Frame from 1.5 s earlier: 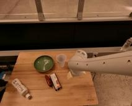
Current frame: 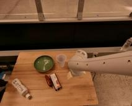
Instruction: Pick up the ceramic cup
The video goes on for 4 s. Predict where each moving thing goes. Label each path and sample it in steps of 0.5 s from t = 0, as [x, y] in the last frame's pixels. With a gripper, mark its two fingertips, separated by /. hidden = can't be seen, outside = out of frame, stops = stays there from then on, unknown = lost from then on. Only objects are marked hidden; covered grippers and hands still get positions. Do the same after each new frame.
robot's right gripper: [69, 79]/[83, 73] [69, 79]/[83, 73] [67, 73]/[80, 67] [65, 62]/[77, 55] [65, 58]/[76, 52] [62, 59]/[73, 54] [63, 62]/[69, 59] [64, 62]/[65, 61] [64, 56]/[65, 56]

